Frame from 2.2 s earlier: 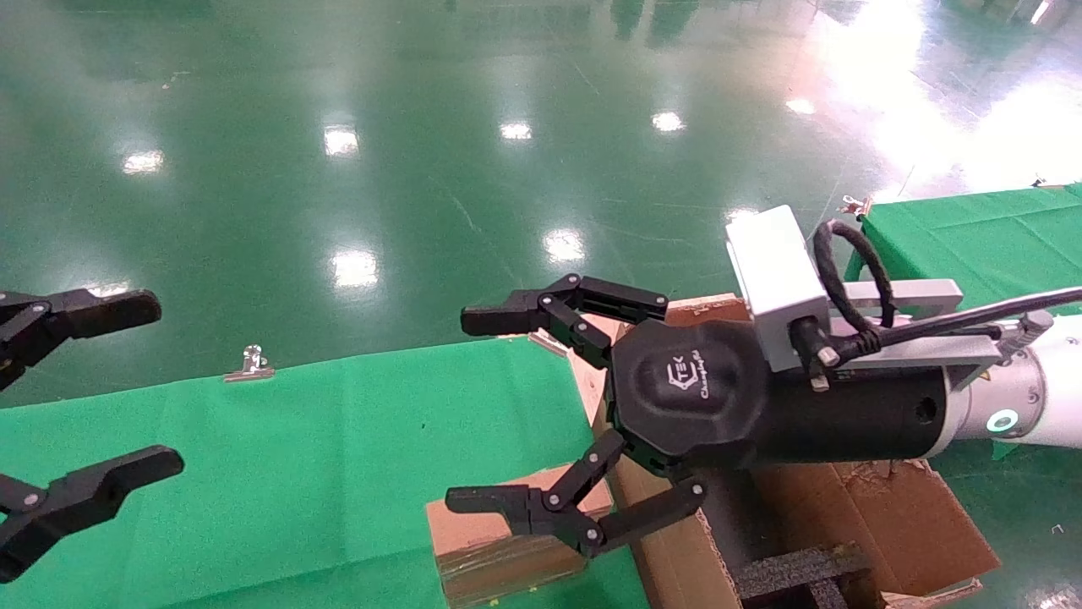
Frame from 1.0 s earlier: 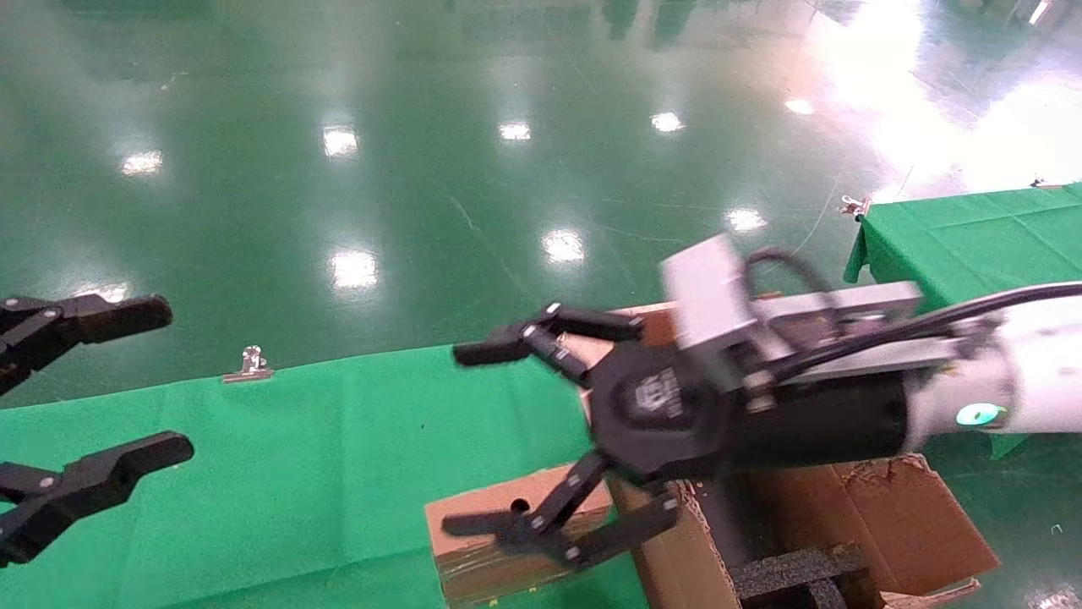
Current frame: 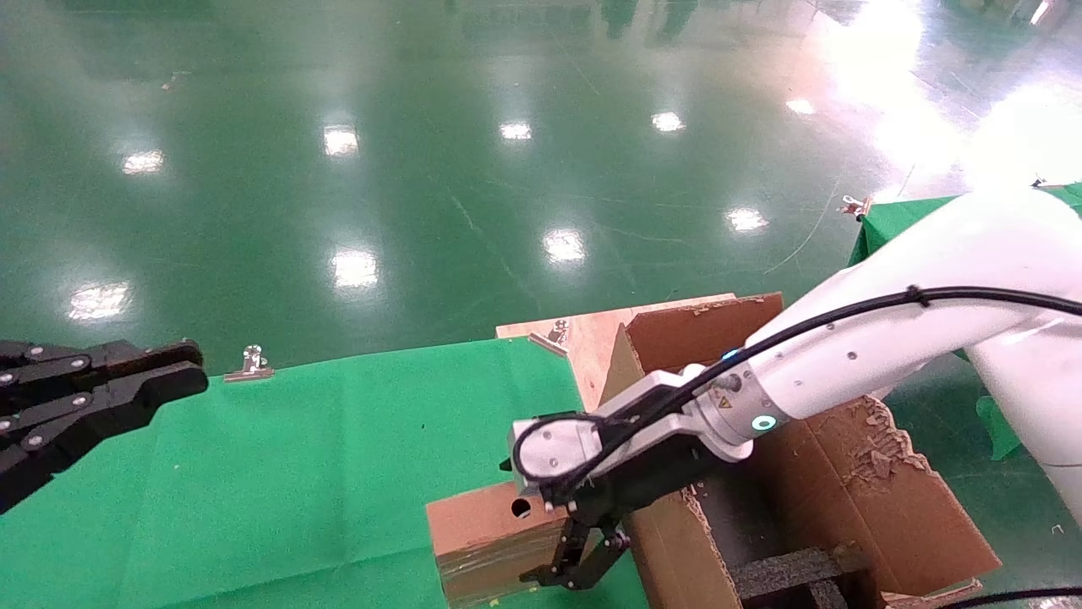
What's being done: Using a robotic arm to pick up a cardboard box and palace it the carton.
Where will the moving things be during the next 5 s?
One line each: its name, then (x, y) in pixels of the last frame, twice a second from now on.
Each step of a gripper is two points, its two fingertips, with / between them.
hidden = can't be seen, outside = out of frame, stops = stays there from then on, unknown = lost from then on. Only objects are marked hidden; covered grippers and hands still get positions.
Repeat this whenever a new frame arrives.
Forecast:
small brown cardboard box: (516, 535) (516, 535) (516, 535) (512, 512) (507, 483) (500, 396) (524, 318) (667, 317) (835, 360) (876, 370) (881, 375)
robot's left gripper: (58, 410)/(53, 379) (58, 397)/(57, 390) (58, 397)/(57, 389) (58, 412)/(52, 376) (46, 448)/(31, 352) (24, 481)/(4, 336) (17, 488)/outside stops
robot's right gripper: (528, 566)/(512, 478) (548, 562)/(522, 480) (547, 559)/(522, 483) (538, 548)/(522, 497) (530, 513)/(523, 491) (525, 402)/(520, 386) (547, 306)/(543, 290) (684, 311)/(681, 296) (853, 350)/(852, 337) (902, 368)/(902, 356) (887, 352)/(893, 345)

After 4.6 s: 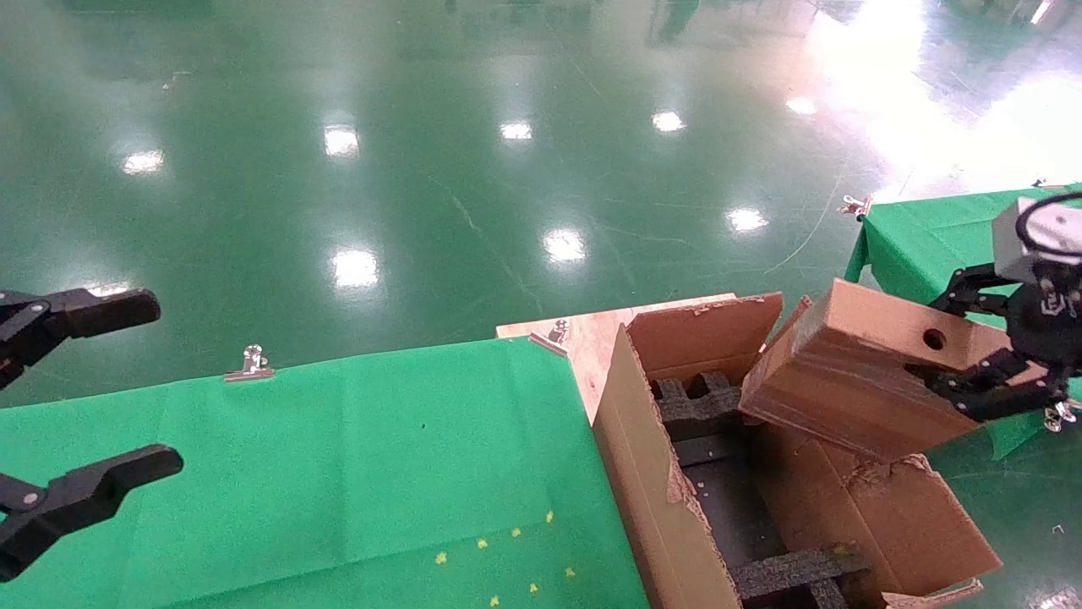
small brown cardboard box: (877, 370) (882, 376) (881, 384) (872, 408) (860, 435) (840, 444) (818, 451) (804, 460) (798, 469) (795, 476) (797, 478)
robot's right gripper: (897, 366)/(898, 354) (890, 351)/(896, 345) (898, 355)/(906, 351) (887, 386)/(896, 384) (870, 413)/(878, 411) (847, 423)/(855, 421) (820, 432)/(827, 430) (801, 448)/(808, 446) (790, 467)/(796, 464) (783, 477)/(789, 474) (780, 472)/(793, 467)

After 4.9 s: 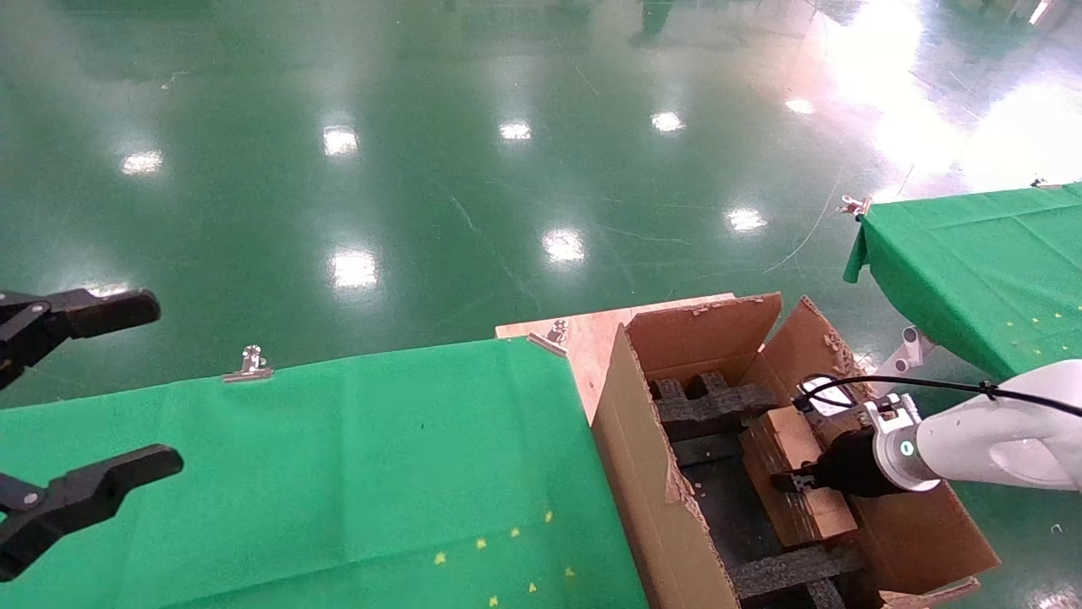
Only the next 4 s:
robot's right gripper: (781, 474)/(791, 470) (780, 452)/(806, 443) (776, 383)/(818, 366) (706, 295)/(752, 274) (623, 267)/(661, 250) (599, 276)/(636, 253) (523, 321)/(555, 269) (466, 380)/(490, 293) (447, 440)/(461, 318)

